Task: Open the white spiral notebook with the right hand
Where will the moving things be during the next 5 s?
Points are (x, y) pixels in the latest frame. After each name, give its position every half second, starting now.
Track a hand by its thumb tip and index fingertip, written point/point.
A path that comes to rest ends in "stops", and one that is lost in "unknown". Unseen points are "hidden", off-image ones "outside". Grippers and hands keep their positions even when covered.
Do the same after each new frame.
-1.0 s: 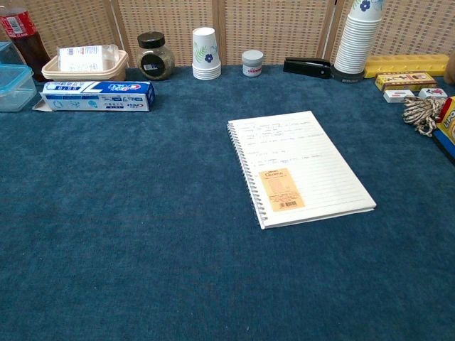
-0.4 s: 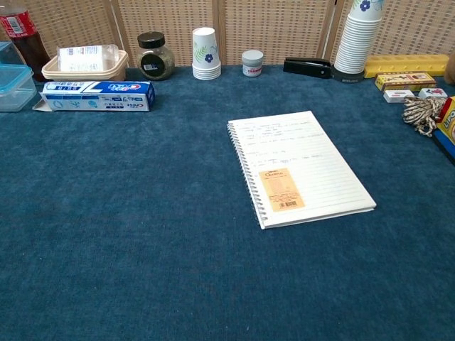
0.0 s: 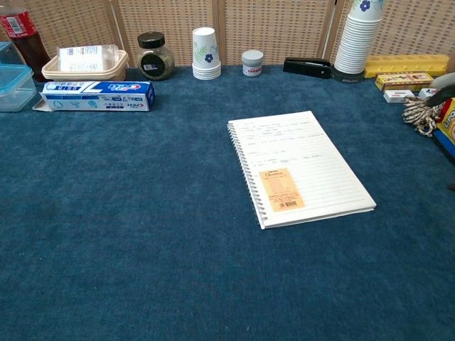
white spiral notebook: (296, 169) (296, 169) (296, 169) (294, 168) (290, 165) (272, 154) (254, 141) (248, 133) (219, 130) (199, 137) (199, 137)
silver five-fingered robot hand: (449, 187)/(428, 104) (369, 200)/(346, 131) (368, 214)/(341, 149) (361, 215)/(335, 150) (350, 208)/(326, 144) (320, 186)/(302, 119) (283, 156)/(271, 85) (248, 129)/(229, 53) (168, 125)/(137, 45) (167, 135)/(136, 58) (267, 142)/(242, 64)

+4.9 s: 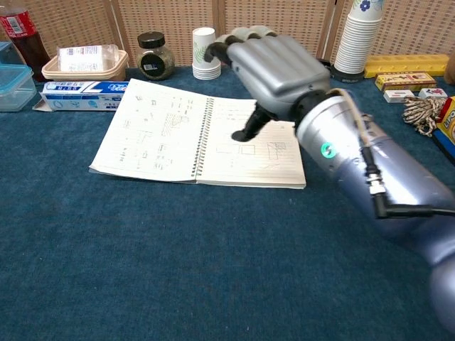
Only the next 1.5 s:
silver five-fingered robot hand: (233, 136)/(207, 59) (404, 167)/(382, 82) outside outside

